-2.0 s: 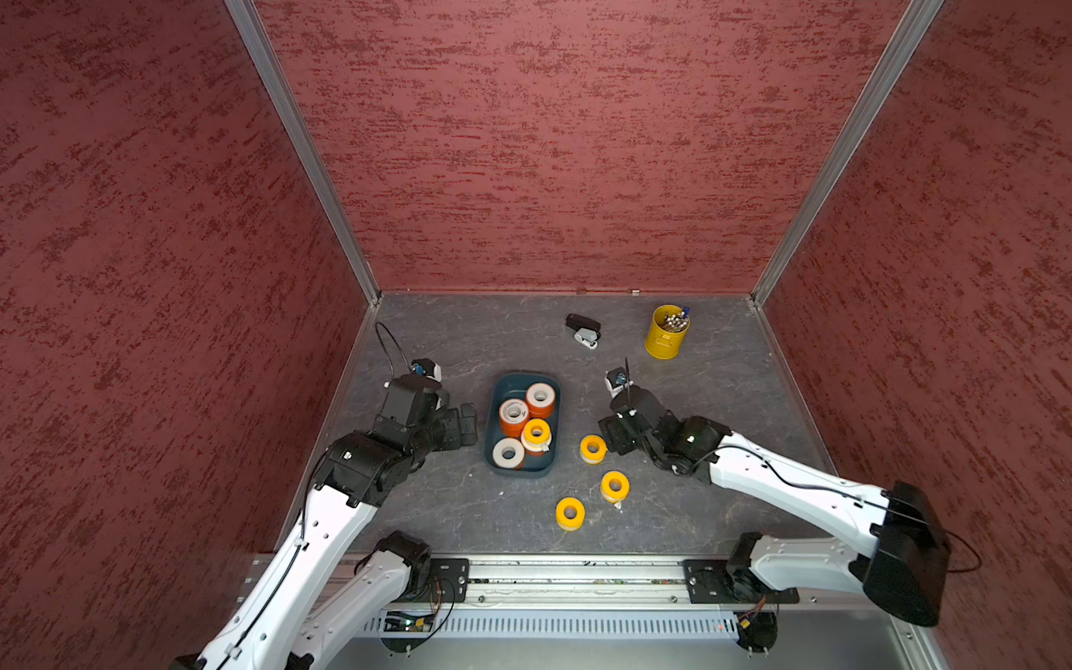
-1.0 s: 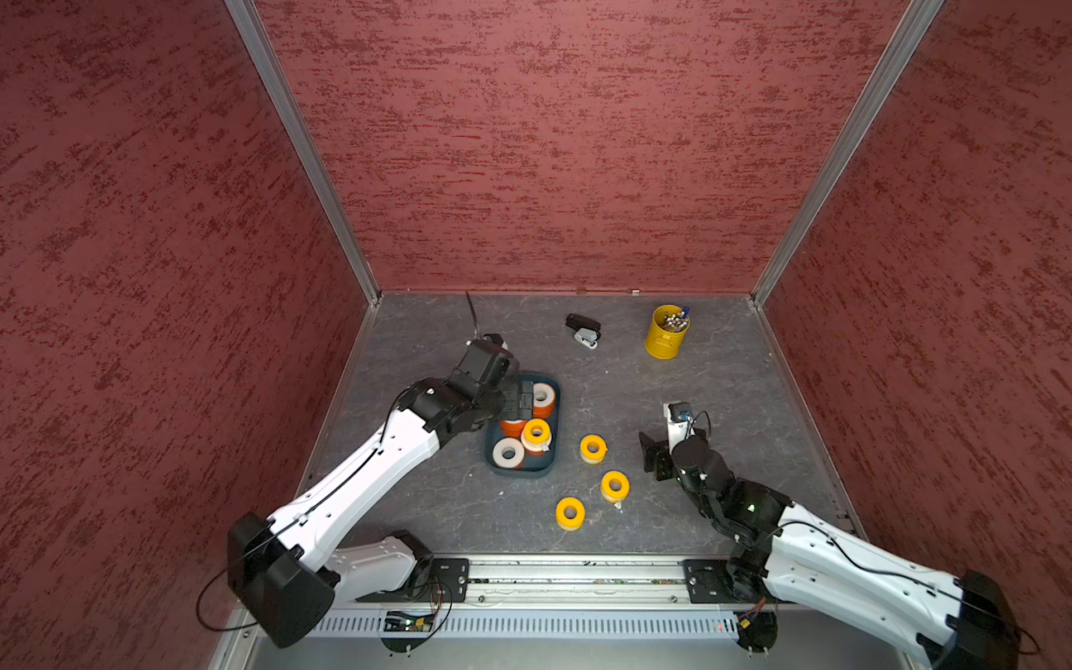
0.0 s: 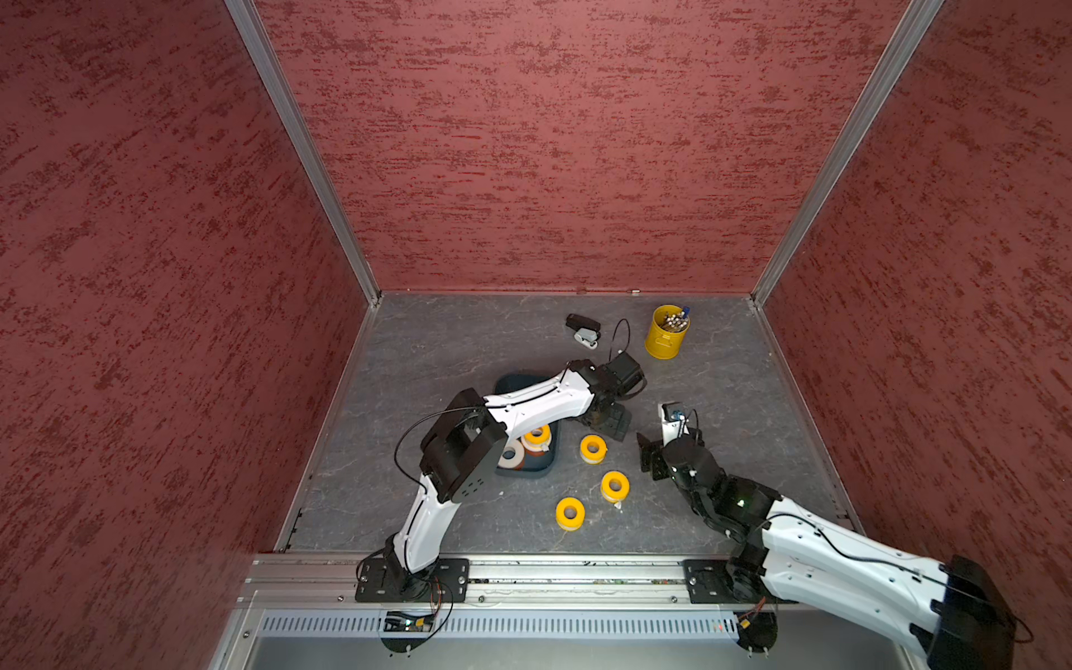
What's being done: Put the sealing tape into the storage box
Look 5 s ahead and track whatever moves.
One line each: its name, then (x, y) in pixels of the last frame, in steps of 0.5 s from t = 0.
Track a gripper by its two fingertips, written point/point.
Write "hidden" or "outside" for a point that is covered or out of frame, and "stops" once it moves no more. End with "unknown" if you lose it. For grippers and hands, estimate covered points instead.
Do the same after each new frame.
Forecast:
yellow tape roll: (593, 449) (593, 449) (593, 449) hidden hidden hidden hidden hidden (507, 449) stops
robot's left gripper: (581, 416)/(617, 431) (581, 434)/(616, 449) (575, 446)/(606, 459) (580, 447)/(603, 457) (587, 437)/(609, 446) (542, 423)/(565, 430) (497, 443)/(521, 446) (497, 449)/(521, 450) (497, 451)/(522, 453) (494, 452)/(524, 454) (491, 444)/(524, 446)

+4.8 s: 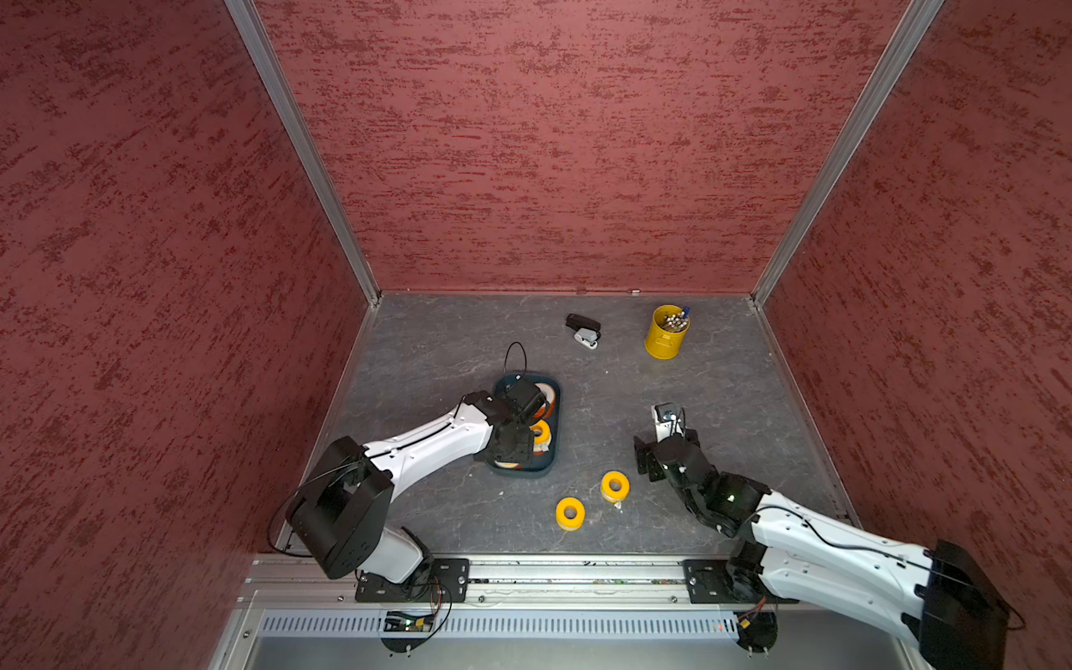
robot's left gripper: (492, 451)/(524, 454) (477, 432)/(513, 433) (437, 420)/(477, 418) (430, 418)/(471, 416) stops
robot's right gripper: (636, 438)/(671, 430) (636, 439)/(671, 430) (634, 437)/(669, 428) (630, 437)/(667, 427) (617, 436)/(653, 423) (589, 442)/(623, 426) (590, 464)/(621, 449) (596, 478)/(625, 466) (596, 482)/(625, 470) (608, 496)/(634, 485) (609, 494)/(629, 484)

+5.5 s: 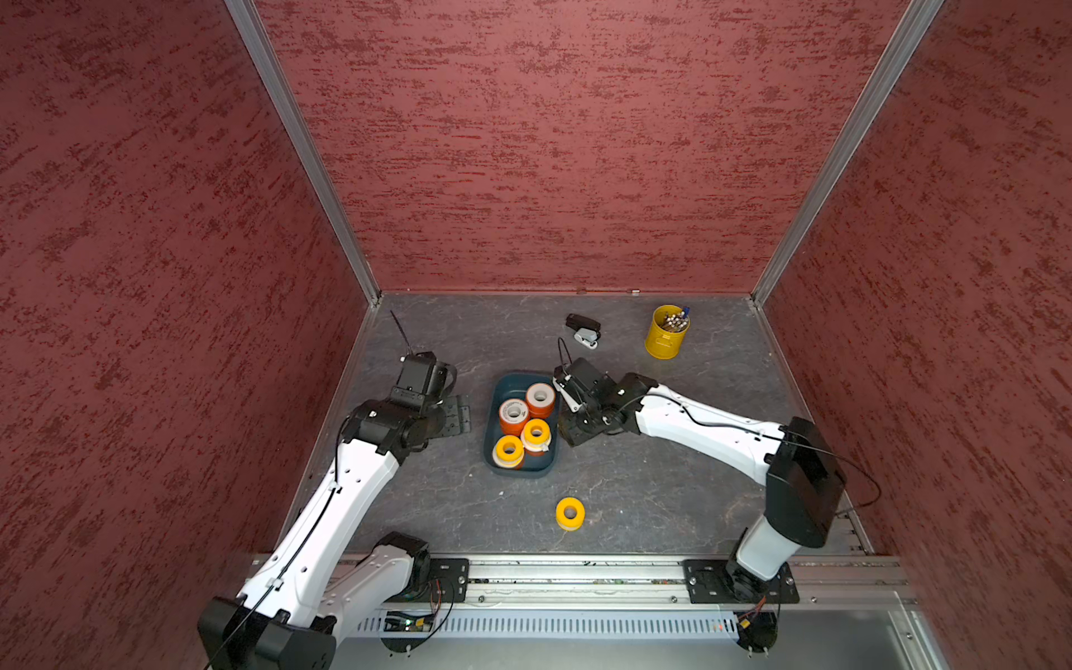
robot's left gripper: (425, 418)/(465, 412) (425, 418)/(465, 412) (425, 418)/(465, 412) (425, 418)/(465, 412) (426, 418)/(466, 413) (426, 418)/(466, 413) (428, 418)/(468, 413) (431, 419)/(471, 415) (437, 420)/(477, 417) (506, 422)/(544, 432) (561, 457)/(596, 476)
robot's right gripper: (562, 432)/(582, 421) (527, 402)/(546, 389) (534, 396)/(552, 384) (534, 395)/(551, 384) (533, 397)/(553, 384) (539, 387)/(562, 373) (593, 428)/(618, 415) (622, 443)/(648, 431) (631, 433)/(659, 425) stops

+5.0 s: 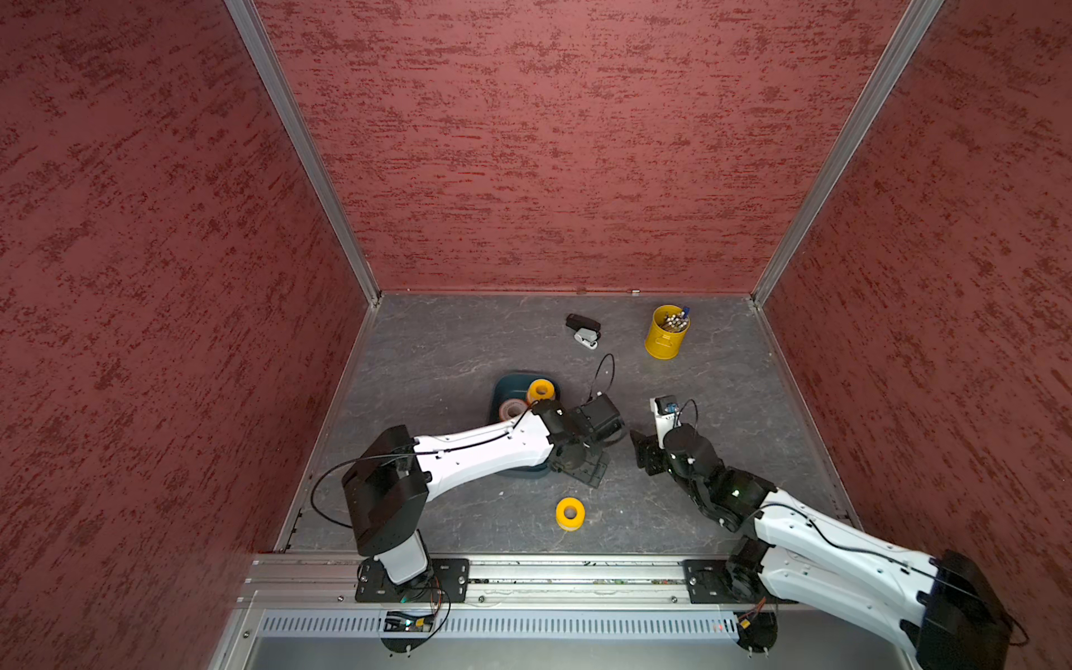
yellow tape roll: (569, 513) (569, 513) (569, 513) (569, 513) (565, 513) hidden hidden (514, 404) stops
robot's left gripper: (559, 455)/(595, 473) (562, 486)/(597, 506) (555, 507)/(589, 526) (557, 510)/(585, 526) (553, 508)/(577, 521) (549, 476)/(574, 487) (506, 412)/(531, 413) (503, 402)/(527, 402) stops

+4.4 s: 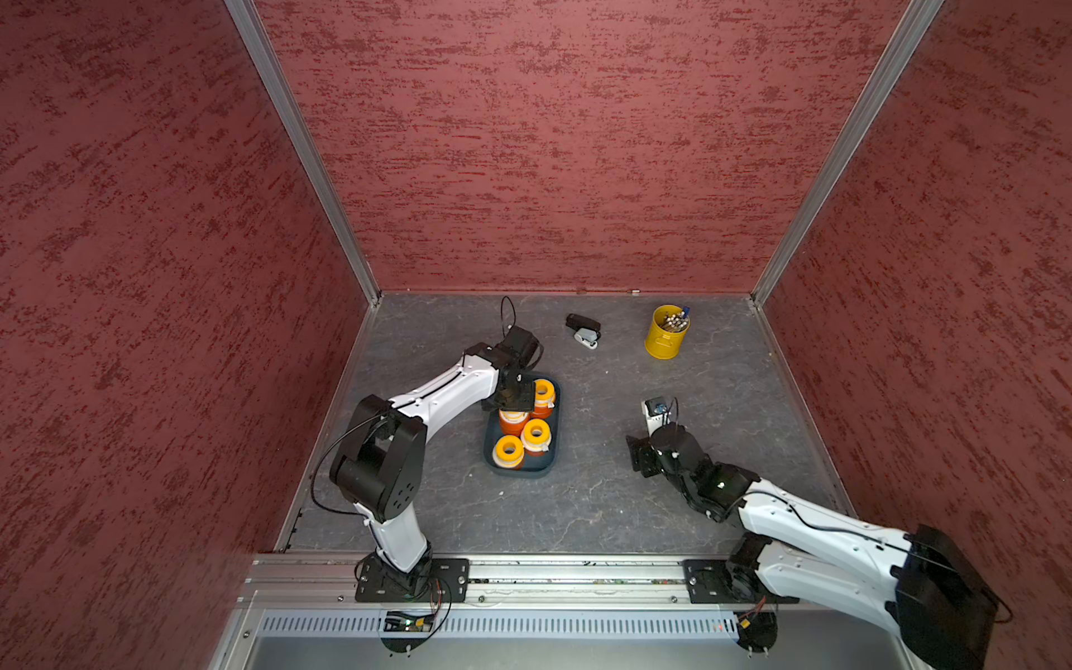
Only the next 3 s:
robot's left gripper: (500, 404)/(527, 405) (498, 401)/(529, 401) (467, 375)/(507, 372) (404, 382)/(446, 366) (399, 389)/(437, 375) (422, 374)/(460, 373) (422, 373)/(460, 373)
robot's right gripper: (627, 439)/(658, 429) (626, 437)/(657, 427) (626, 435)/(658, 424) (636, 381)/(679, 375) (694, 364)/(737, 371) (689, 371)/(729, 376) (687, 373)/(726, 376)

